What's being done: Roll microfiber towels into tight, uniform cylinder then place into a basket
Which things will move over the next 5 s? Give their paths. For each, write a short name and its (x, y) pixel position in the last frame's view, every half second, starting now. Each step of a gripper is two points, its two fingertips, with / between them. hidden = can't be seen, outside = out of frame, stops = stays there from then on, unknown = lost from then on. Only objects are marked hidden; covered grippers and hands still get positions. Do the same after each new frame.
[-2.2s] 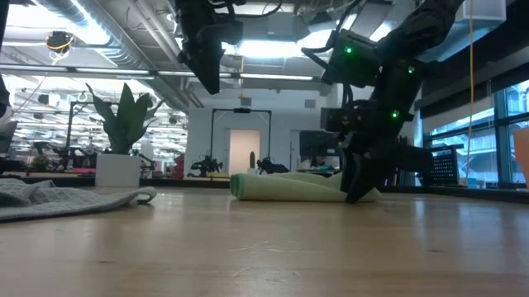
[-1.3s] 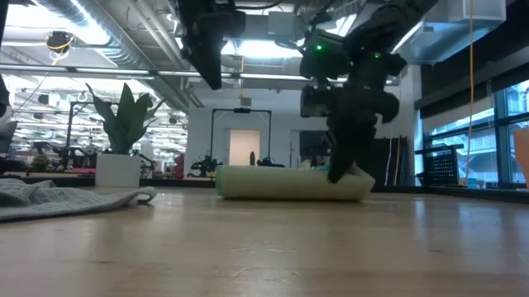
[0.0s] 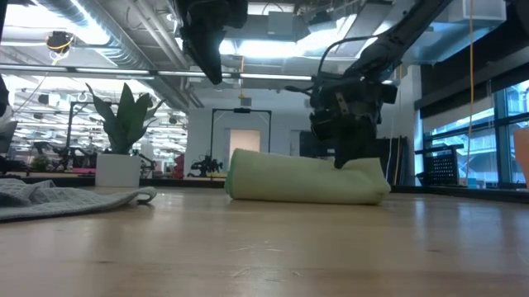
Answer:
robot's right gripper: (337, 168)/(337, 169) (337, 182)/(337, 182) (333, 180)/(336, 184) (330, 180)/(338, 187) (331, 185)/(339, 191) (323, 175)/(330, 181) (315, 161)/(323, 166) (303, 146)/(305, 152) (258, 160)/(260, 164) (258, 175)/(261, 178) (282, 148)/(281, 150)

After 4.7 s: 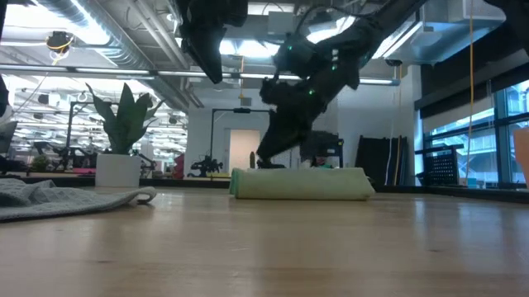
light green microfiber towel: (301, 184) (301, 184) (301, 184) (302, 184) (304, 185) (306, 185) (307, 185) (309, 183) (313, 177) (317, 170) (321, 176)
robot's right gripper: (258, 153)/(261, 157) (300, 160)/(296, 160) (315, 169)/(310, 168) (329, 200)/(323, 196) (329, 200)/(328, 198) (331, 202)/(331, 201) (333, 200)/(333, 200) (330, 189)/(330, 189) (334, 169)/(334, 169) (331, 139)/(331, 140) (336, 170)/(336, 172)

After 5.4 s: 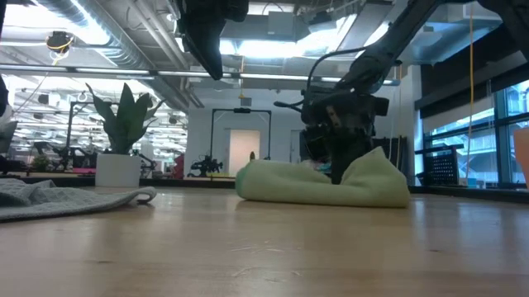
robot's left gripper: (218, 78)/(220, 76) (222, 77)/(224, 75) (222, 77)/(224, 75) (222, 76)/(223, 74) (220, 77)/(221, 75) (219, 77)/(220, 75) (219, 77)/(220, 76) (219, 77)/(220, 75) (214, 75)/(215, 73) (206, 38)/(207, 34) (214, 26)/(215, 21)
robot's right gripper: (336, 185)/(336, 185) (335, 186)/(337, 189) (320, 170)/(327, 181) (322, 158)/(328, 164) (311, 138)/(313, 147) (313, 172)/(316, 178) (313, 175)/(316, 179) (321, 187)/(324, 190) (300, 138)/(303, 143) (309, 106)/(311, 112) (313, 96)/(314, 102)

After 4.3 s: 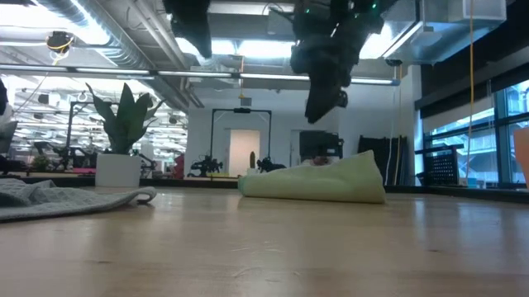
robot's left gripper: (210, 58)/(211, 55) (220, 16)/(221, 10) (207, 42)/(207, 38) stops
robot's right gripper: (307, 116)/(309, 122) (310, 96)/(311, 103) (313, 95)/(314, 101) (312, 94)/(313, 101) (312, 94)/(313, 101) (305, 91)/(305, 97) (303, 87)/(303, 94) (300, 77)/(299, 96) (300, 70)/(298, 97) (296, 67)/(293, 94) (293, 69)/(293, 96)

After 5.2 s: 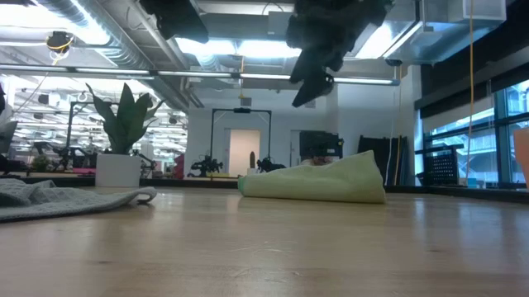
robot's right gripper: (291, 81)/(293, 106) (306, 136)/(313, 147) (322, 161)/(331, 168) (302, 142)/(316, 150) (291, 154)/(302, 159) (301, 178)/(313, 180) (306, 203)/(318, 201) (306, 204)/(313, 201) (306, 204)/(311, 202) (306, 204)/(312, 202) (302, 203)/(307, 202)

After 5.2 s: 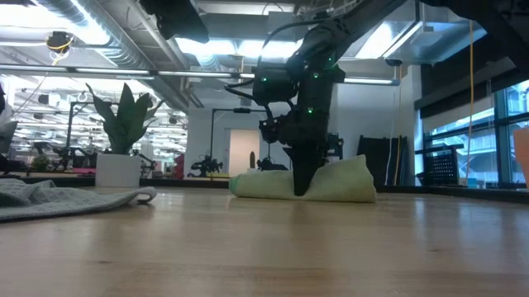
light green microfiber towel: (308, 182) (307, 182) (307, 182) (306, 182) (305, 182) (304, 181) (323, 149) (373, 81) (438, 2) hidden hidden
robot's left gripper: (207, 40)/(207, 36) (207, 40)/(207, 36) (207, 40)/(207, 36) (207, 40)/(207, 36) (207, 40)/(207, 36) (207, 40)/(207, 36) (207, 41)/(206, 36) (206, 41)/(206, 37) (210, 23)/(207, 19) stops
robot's right gripper: (302, 203)/(306, 202) (303, 203)/(305, 202) (303, 203)/(305, 202) (301, 202)/(304, 202) (300, 202)/(304, 202) (299, 202)/(303, 202) (318, 167)/(322, 169) (380, 68)/(378, 76) outside outside outside

